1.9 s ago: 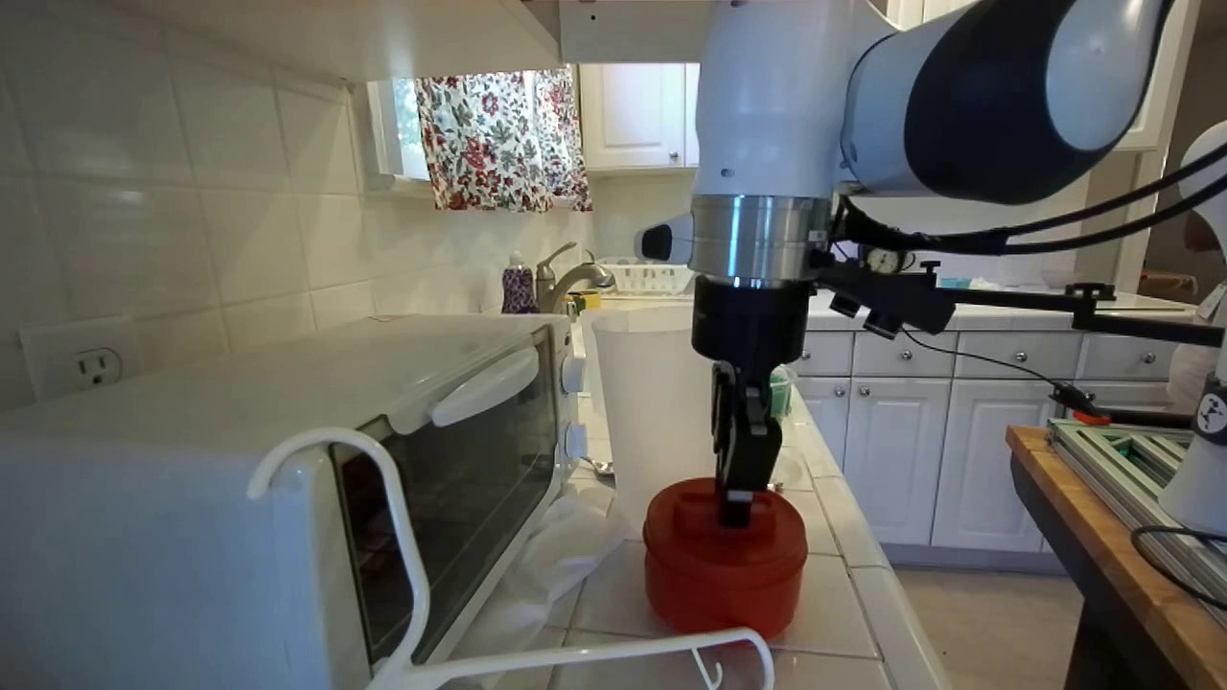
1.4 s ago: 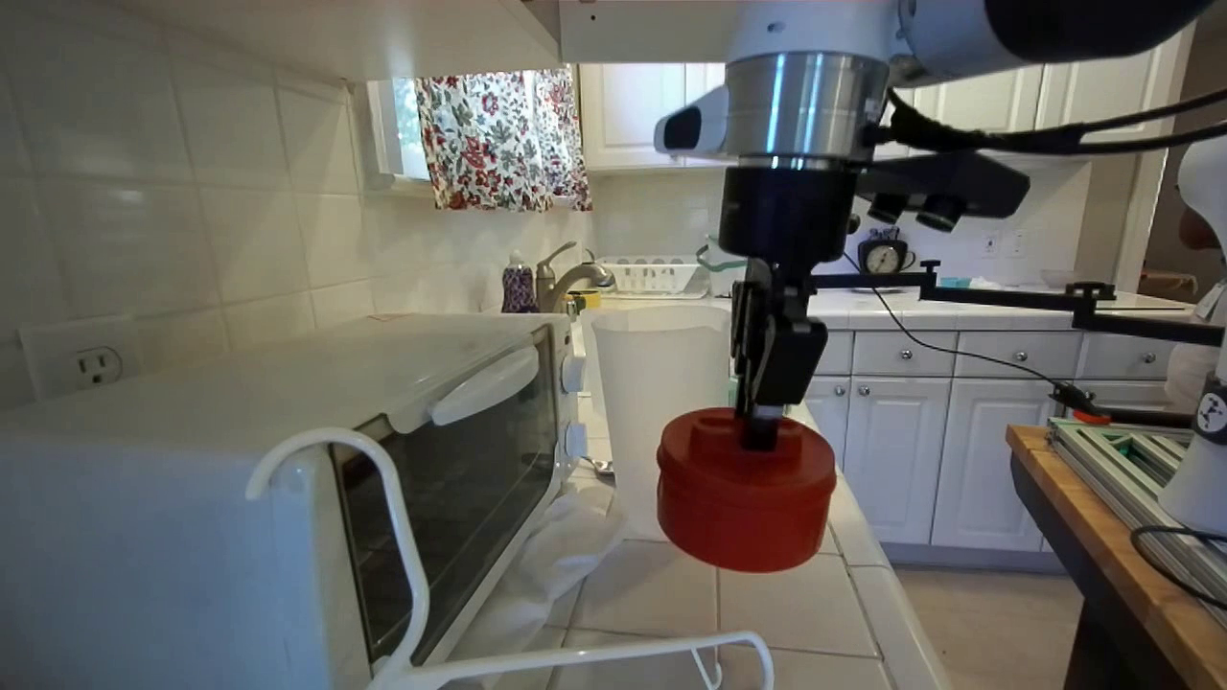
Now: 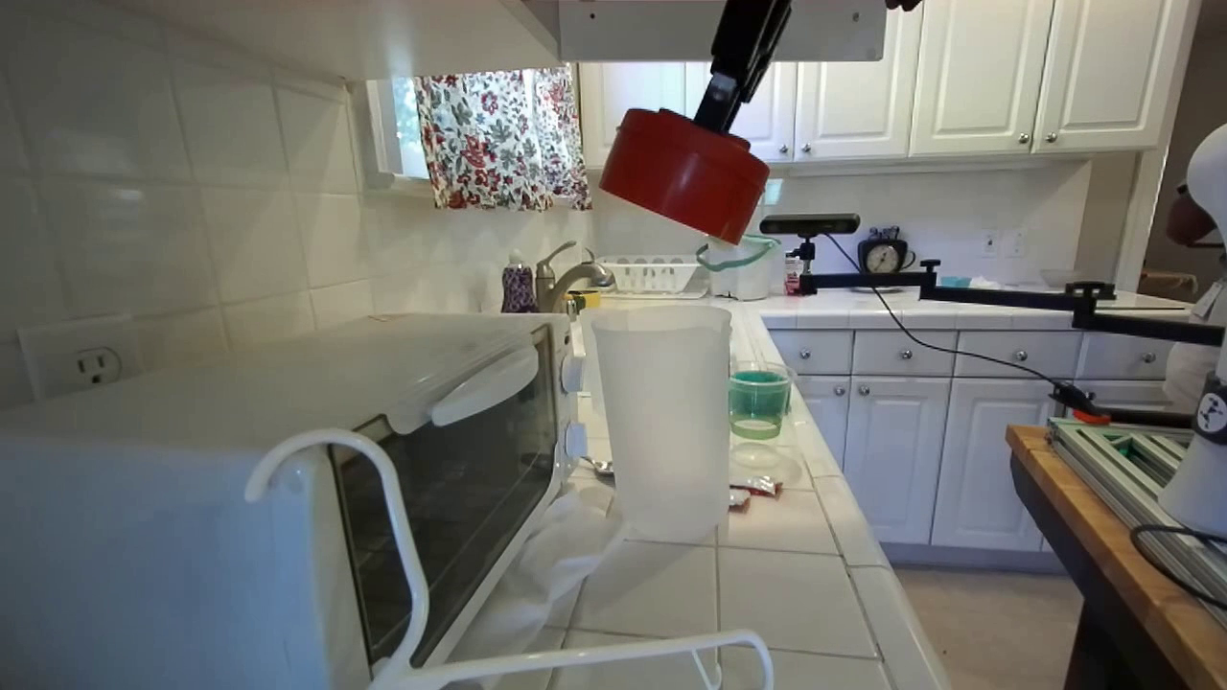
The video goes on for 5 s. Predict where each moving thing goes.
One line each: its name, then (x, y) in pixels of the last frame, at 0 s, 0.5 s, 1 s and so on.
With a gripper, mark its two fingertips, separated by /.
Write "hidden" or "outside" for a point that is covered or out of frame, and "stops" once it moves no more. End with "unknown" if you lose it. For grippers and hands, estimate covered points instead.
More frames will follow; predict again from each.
red pitcher lid: (684, 174) (669, 213) (656, 239) (654, 260) (664, 275) (667, 283) (665, 289) stops
gripper: (707, 143)/(704, 136) (688, 178)/(681, 171) (677, 212)/(668, 207) (673, 229)/(663, 225) (682, 243)/(673, 240) (696, 243)/(674, 237) (702, 236)/(672, 226) (694, 253)/(678, 250) (686, 258)/(686, 258) (693, 259)/(680, 256) (698, 261)/(669, 256)

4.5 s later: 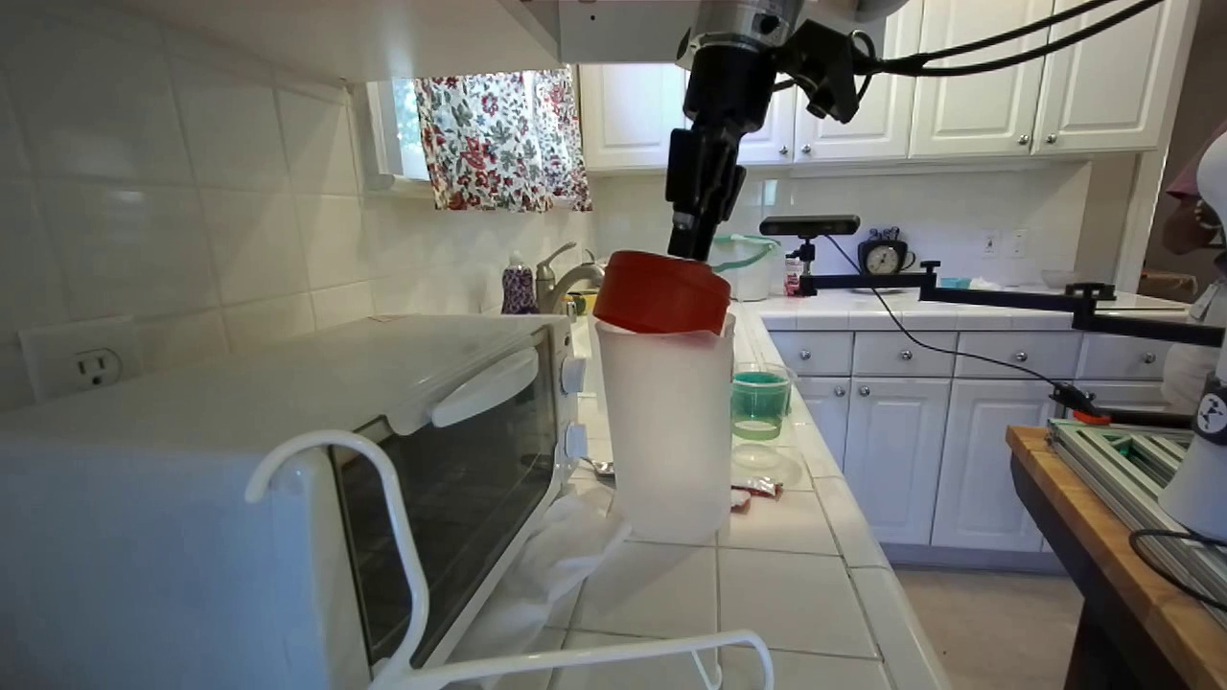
gripper: (694, 258)/(679, 256) (698, 261)/(668, 256) (679, 271)/(662, 269) (671, 268)/(660, 266) (678, 239)/(668, 236) (692, 241)/(681, 239) (702, 238)/(677, 234) (694, 262)/(670, 262) (673, 267)/(663, 267) (672, 266)/(662, 266) (681, 248)/(672, 247)

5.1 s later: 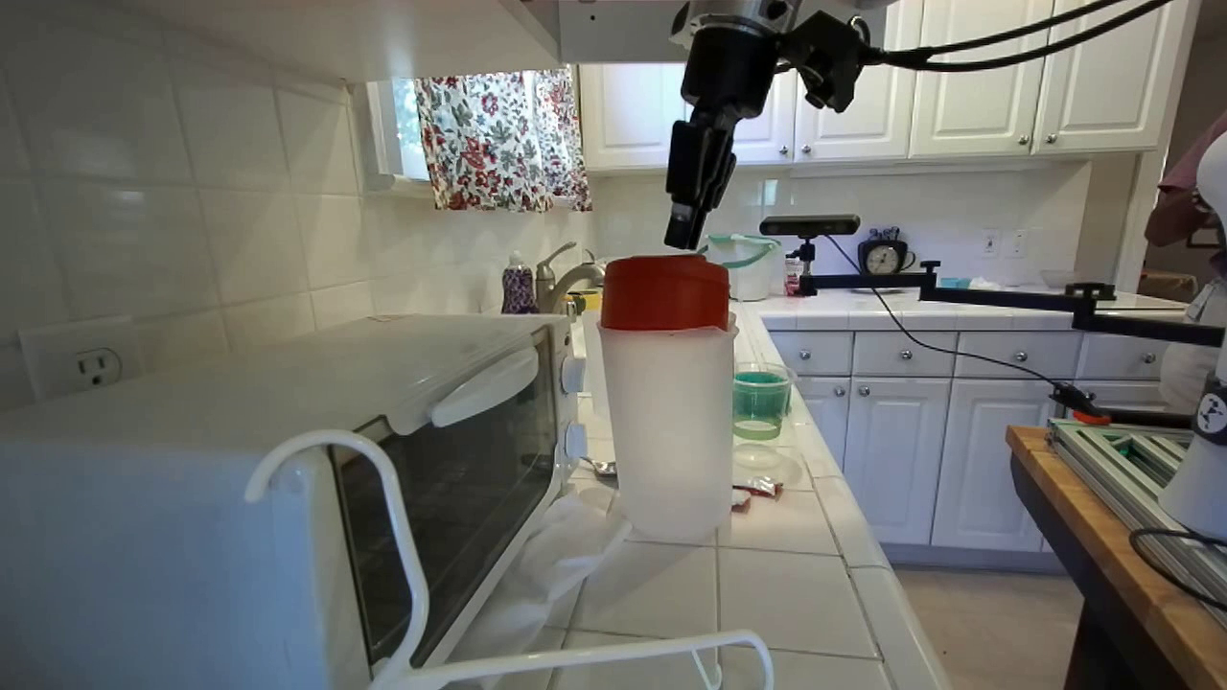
gripper: (684, 247)/(675, 246) (692, 243)/(675, 242) (696, 250)/(672, 250) (678, 266)/(662, 267) (667, 264)/(658, 265) (665, 254)/(655, 254) (666, 253)/(658, 253) (666, 253)/(658, 257) (667, 257)/(660, 261) (672, 264)/(662, 265) (674, 242)/(663, 239)

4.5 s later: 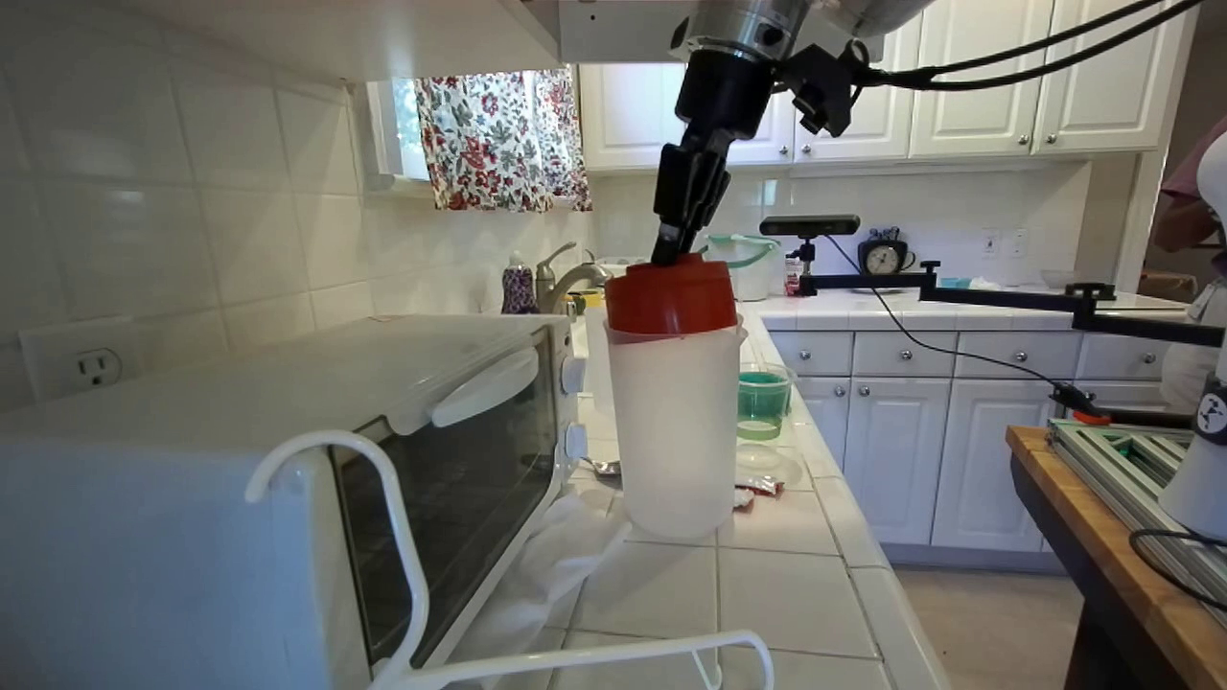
red pitcher lid: (671, 301) (671, 298) (671, 296) (672, 297) (671, 296) (668, 295) (665, 293) (664, 277) (663, 279) (664, 290) (677, 303)
gripper: (672, 263)/(662, 265) (674, 244)/(662, 241) (689, 233)/(667, 224) (699, 229)/(661, 211) (695, 247)/(657, 231) (673, 264)/(654, 258) (663, 267)/(649, 262) (660, 246)/(647, 241) (666, 248)/(655, 246) (660, 251)/(651, 251) (673, 264)/(657, 266)

